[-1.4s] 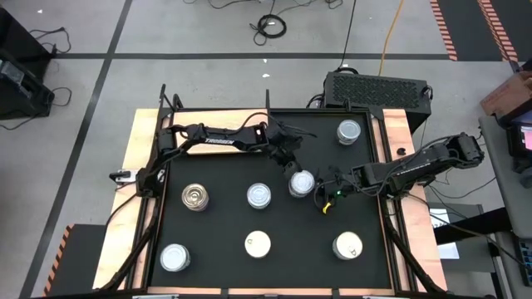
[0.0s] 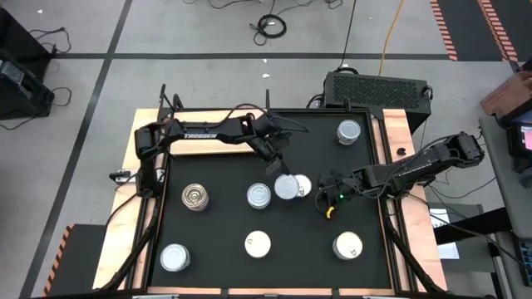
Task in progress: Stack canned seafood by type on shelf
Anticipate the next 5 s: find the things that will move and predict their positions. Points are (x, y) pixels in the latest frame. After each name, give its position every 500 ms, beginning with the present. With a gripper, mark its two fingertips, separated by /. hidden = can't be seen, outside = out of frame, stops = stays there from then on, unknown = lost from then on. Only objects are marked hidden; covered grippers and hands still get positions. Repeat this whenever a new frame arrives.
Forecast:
silver can: (286, 187) (285, 192) (284, 198) (283, 203) stops
left gripper: (277, 179)/(289, 174) (256, 184)/(270, 178) (235, 188)/(251, 182) (214, 193)/(232, 186) (211, 192)/(231, 186) (209, 190)/(231, 184) (191, 198)/(209, 192) (180, 198)/(197, 193) (184, 194)/(198, 189) stops

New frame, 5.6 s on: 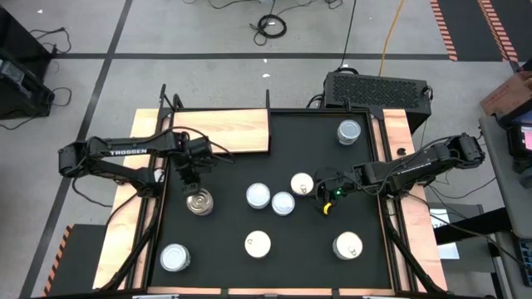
gold pull-tab can: (199, 201) (204, 196) (211, 188) (219, 157) (220, 135) (221, 132) (221, 133) (221, 133) (219, 132) (209, 131) (198, 131)
left gripper: (185, 197)/(202, 192) (190, 192)/(205, 186) (197, 183)/(210, 176) (206, 156)/(215, 147) (208, 136)/(215, 125) (212, 133)/(219, 123) (221, 139)/(228, 129) (229, 144)/(236, 135) (231, 144)/(239, 135) (223, 141)/(231, 131) (213, 144)/(221, 135)

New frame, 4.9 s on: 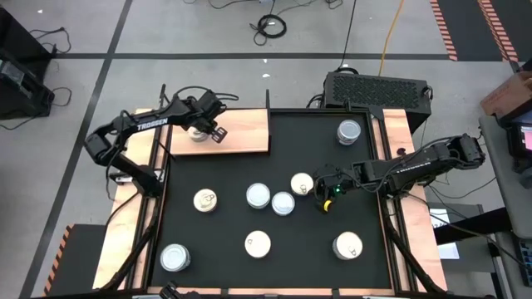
gold pull-tab can: (199, 131) (195, 128) (193, 124) (191, 121) stops
left gripper: (214, 142)/(223, 133) (206, 151)/(216, 143) (203, 150)/(213, 142) (201, 144)/(210, 136) (204, 145)/(213, 137) (205, 175)/(218, 168) (196, 209)/(213, 202) (200, 230)/(216, 225) (208, 245)/(223, 240) (220, 246)/(235, 242) (231, 247)/(247, 243)

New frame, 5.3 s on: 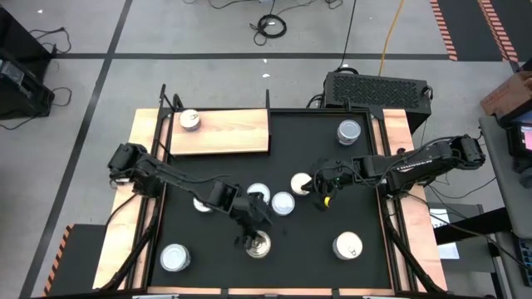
gold pull-tab can: (258, 243) (258, 243) (258, 243) (258, 243) (258, 243) (258, 242) (258, 239) (258, 236) (259, 233) (259, 229) (260, 228)
left gripper: (238, 248)/(254, 244) (239, 244)/(256, 240) (240, 246)/(256, 241) (240, 244)/(257, 239) (240, 243)/(257, 238) (241, 242)/(257, 236) (241, 241)/(257, 233) (241, 239)/(257, 230) (241, 237)/(256, 226) (241, 233)/(257, 221) (242, 233)/(257, 220)
right gripper: (314, 204)/(302, 187) (314, 204)/(302, 187) (314, 205)/(301, 187) (315, 207)/(298, 190) (316, 208)/(298, 191) (311, 207)/(295, 189) (304, 204)/(291, 187) (296, 212)/(286, 196) (287, 224)/(279, 211) (280, 228)/(274, 214) (269, 228)/(271, 214)

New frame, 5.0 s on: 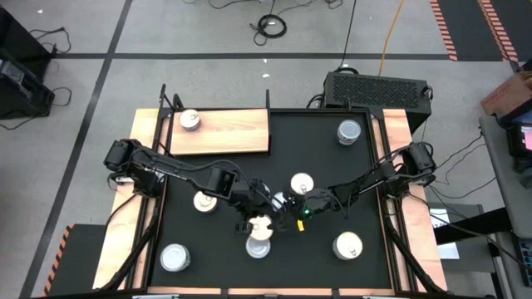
gold pull-tab can: (260, 228) (263, 220) (262, 219) (255, 206) (222, 180) (198, 160) (198, 143) (208, 130) (212, 130) stops
left gripper: (242, 233)/(257, 220) (244, 226)/(258, 213) (240, 222)/(255, 209) (219, 203)/(229, 194) (186, 192)/(193, 177) (170, 186)/(174, 171) (168, 187)/(171, 173) (173, 191)/(177, 175) stops
right gripper: (269, 228)/(271, 214) (267, 224)/(269, 210) (266, 223)/(269, 209) (259, 210)/(265, 199) (225, 184)/(234, 175) (199, 164)/(209, 156) (198, 148)/(205, 138) (206, 137)/(209, 124) stops

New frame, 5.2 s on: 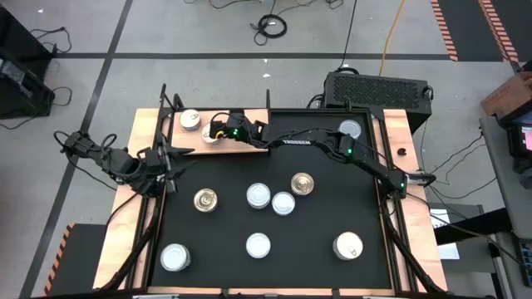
gold pull-tab can: (213, 134) (214, 134) (214, 135) (214, 135) (216, 133) (214, 128) stops
right gripper: (209, 136)/(211, 124) (206, 147)/(209, 136) (203, 159)/(206, 149) (206, 157)/(209, 147) (209, 152)/(212, 143) (211, 144)/(214, 135) (210, 145)/(213, 136) (209, 147)/(212, 137) (209, 145)/(213, 135) (210, 141)/(214, 132) (209, 146)/(212, 137)

